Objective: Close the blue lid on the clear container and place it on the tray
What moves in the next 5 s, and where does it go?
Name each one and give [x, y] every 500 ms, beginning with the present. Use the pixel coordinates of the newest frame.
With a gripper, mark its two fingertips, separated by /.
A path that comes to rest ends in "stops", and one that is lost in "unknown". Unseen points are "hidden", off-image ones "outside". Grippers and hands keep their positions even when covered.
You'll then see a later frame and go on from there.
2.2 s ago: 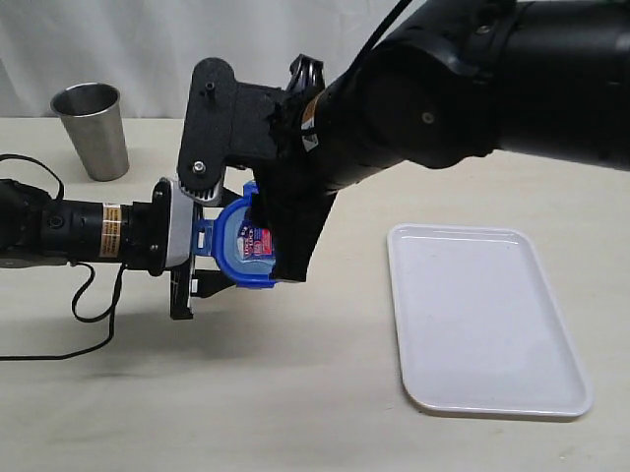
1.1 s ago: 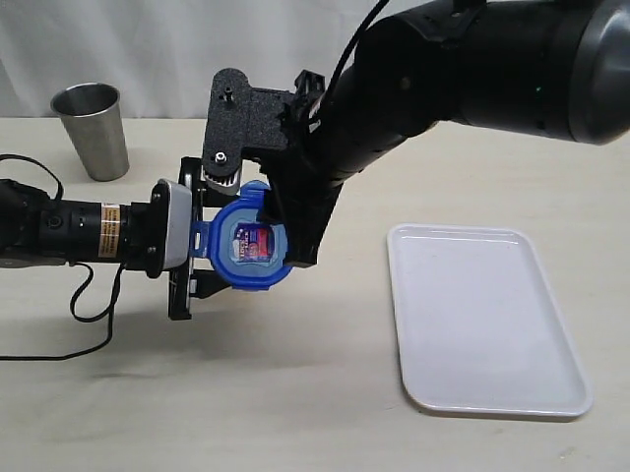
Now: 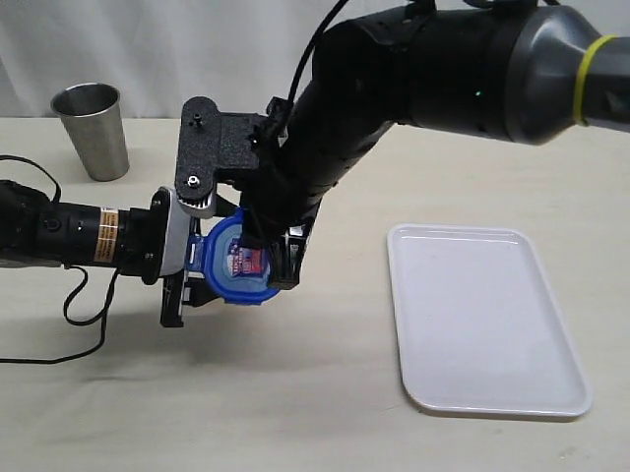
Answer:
clear plastic container: [230, 259] [232, 260] [245, 236] [246, 241] [247, 245] [247, 248] [247, 247] [249, 247] [251, 248] [253, 248] [256, 243]
blue snap lid: [242, 260] [246, 271] [243, 195] [243, 192] [242, 189] [242, 187] [243, 186] [259, 189] [275, 193] [265, 189] [267, 181]
robot's left gripper: [265, 220]/[257, 287] [264, 224]/[256, 294] [254, 200]/[270, 256] [249, 203]/[273, 244] [254, 217]/[274, 259] [249, 226]/[269, 273] [241, 232]/[263, 278] [251, 233]/[269, 277] [248, 234]/[261, 283] [253, 228]/[265, 278] [255, 222]/[268, 273]
robot's right gripper: [239, 260]/[240, 220] [242, 270]/[244, 232] [241, 172]/[259, 139] [246, 163]/[249, 160] [237, 174]/[240, 171] [238, 175]/[241, 172] [237, 174]/[241, 172] [240, 178]/[243, 176] [281, 185]/[283, 182] [243, 173]/[272, 154] [197, 175]/[232, 163]

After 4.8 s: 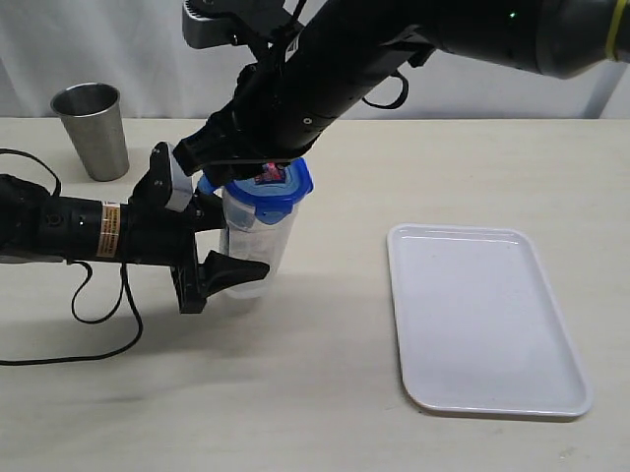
clear plastic container: [256, 242] [256, 244] [257, 244] [255, 244] [253, 244] [261, 244] [275, 242] [279, 226] [282, 209] [275, 215] [270, 224]
blue snap lid: [267, 180] [268, 182] [290, 193] [287, 192] [284, 190] [302, 204] [334, 224] [344, 207] [351, 182] [330, 181] [292, 175]
robot's left gripper: [255, 222]/[268, 273] [253, 223]/[266, 273] [247, 227]/[262, 276] [250, 225]/[264, 275] [245, 230]/[259, 280] [239, 229]/[256, 277] [251, 226]/[265, 276] [262, 214]/[275, 265] [268, 194]/[282, 246] [264, 198]/[278, 250] [263, 207]/[275, 261]
robot's right gripper: [201, 175]/[235, 162] [211, 183]/[245, 167] [244, 199]/[276, 178] [192, 179]/[240, 155] [223, 193]/[260, 177] [245, 210]/[266, 192] [217, 196]/[237, 178] [376, 126]/[380, 123] [385, 211]/[388, 211] [332, 162]/[335, 162] [265, 183]/[268, 182]

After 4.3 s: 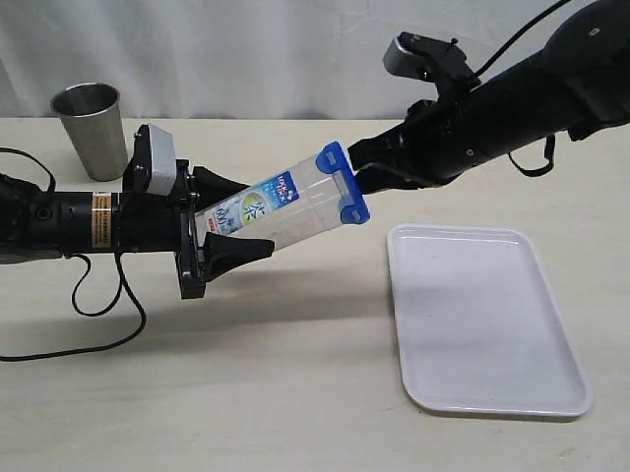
clear plastic container: [277, 211] [272, 221] [268, 230] [328, 210] [388, 191] [469, 231] [488, 234] [477, 256] [470, 240] [433, 224] [440, 219]
blue snap lid: [345, 183] [307, 177] [270, 171] [327, 140] [383, 109] [475, 157] [500, 170] [493, 194] [503, 214] [471, 270] [473, 246]
robot's left gripper: [263, 198]/[277, 250] [263, 206]/[275, 259] [269, 209]/[281, 263] [282, 203]/[295, 257] [362, 172]/[379, 225] [480, 219]/[505, 273] [478, 220]/[504, 267] [466, 241]/[492, 287] [464, 229]/[474, 288] [438, 189]/[402, 236] [433, 181]/[398, 228]
robot's right gripper: [349, 189]/[352, 189] [287, 174]/[290, 174] [257, 187]/[260, 186] [272, 164]/[275, 163] [414, 11]/[418, 10] [474, 21]/[479, 21] [503, 3]/[508, 2] [503, 2]/[508, 2] [501, 11]/[506, 10] stops

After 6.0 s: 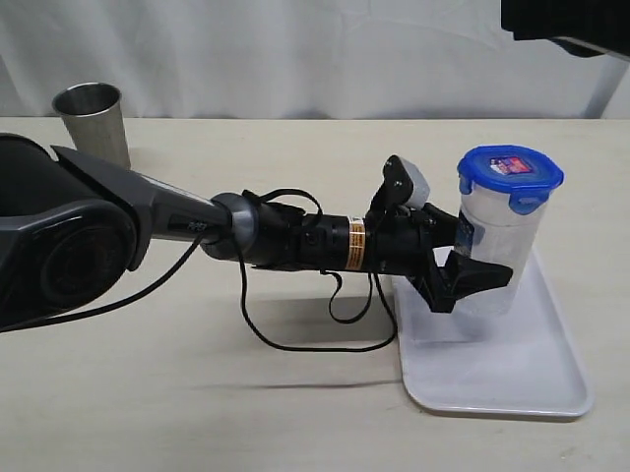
clear plastic container: [497, 246] [493, 253] [489, 261] [485, 264] stops
blue snap lid: [510, 173] [508, 186] [507, 198] [505, 205] stops
robot's left gripper: [486, 235]/[514, 276] [477, 239]/[504, 283] [477, 239]/[502, 290] [477, 239]/[502, 290] [454, 239]/[463, 294] [385, 231]/[385, 234] [349, 148]/[350, 150] [272, 102]/[274, 104] [194, 109]/[196, 111] [90, 108]/[94, 111] [60, 142]/[62, 149]
robot's right gripper: [501, 14]/[505, 14] [501, 16]/[505, 15] [501, 16]/[505, 15] [500, 19]/[504, 18] [500, 21]/[504, 20] [500, 21]/[504, 21] [535, 14]/[540, 14] outside outside outside outside

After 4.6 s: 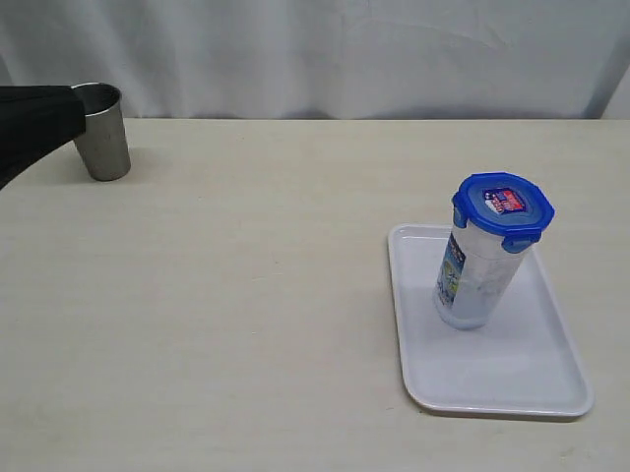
robot's left gripper: [77, 108]/[81, 112] [61, 146]/[64, 152] [51, 120]/[54, 126] outside outside outside outside outside outside stops

